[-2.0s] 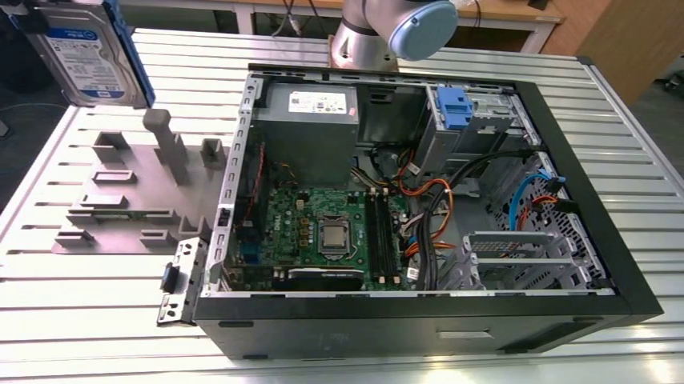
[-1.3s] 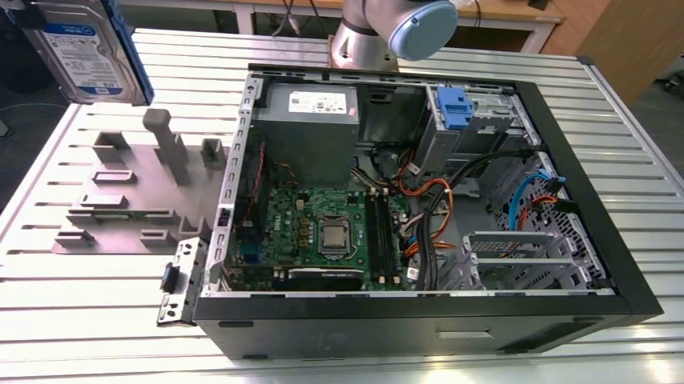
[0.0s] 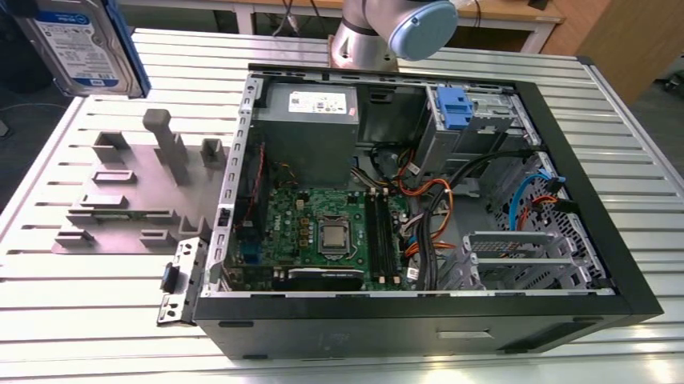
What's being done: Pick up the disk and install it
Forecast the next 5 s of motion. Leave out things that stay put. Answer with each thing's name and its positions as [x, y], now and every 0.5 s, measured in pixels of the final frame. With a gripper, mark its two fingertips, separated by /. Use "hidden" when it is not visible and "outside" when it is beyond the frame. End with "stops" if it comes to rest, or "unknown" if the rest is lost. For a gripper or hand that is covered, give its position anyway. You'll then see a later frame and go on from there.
hard disk in blue caddy: [83, 41] [80, 36] [77, 31] [75, 26] [72, 23] [69, 21] [65, 18] [62, 16] [60, 14] [57, 12] [55, 11]
gripper: [44, 6]/[33, 18] outside/[29, 11] outside/[24, 4] outside outside outside outside outside outside outside outside

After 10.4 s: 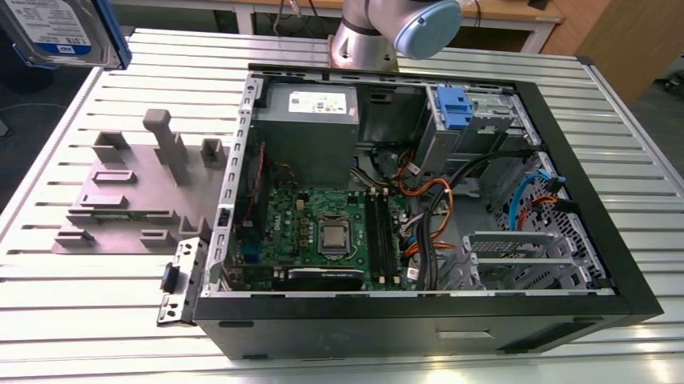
hard disk in blue caddy: [59, 9] [60, 9] [61, 9] [63, 9] [65, 9] [67, 9] [69, 9] [71, 9] [74, 9] [77, 9] [80, 9]

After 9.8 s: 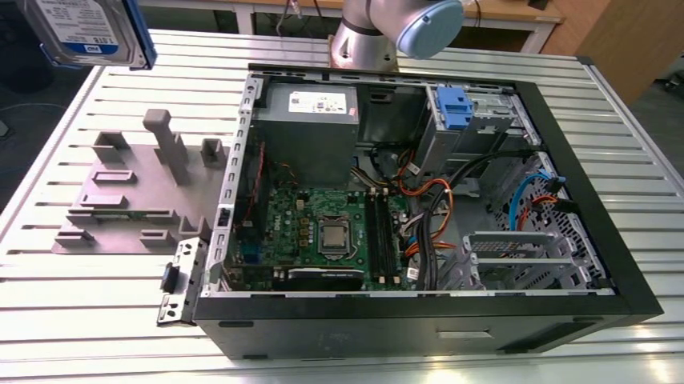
hard disk in blue caddy: [88, 7] [89, 7] [91, 7] [93, 7] [95, 8] [97, 8] [99, 8] [101, 9] [103, 9] stops

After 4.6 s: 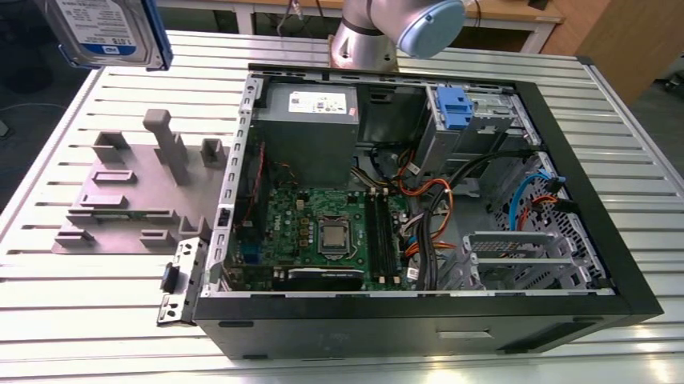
hard disk in blue caddy: [106, 9] [108, 9] [110, 9] [112, 9] [114, 9] [115, 9] [116, 10] [118, 10] stops

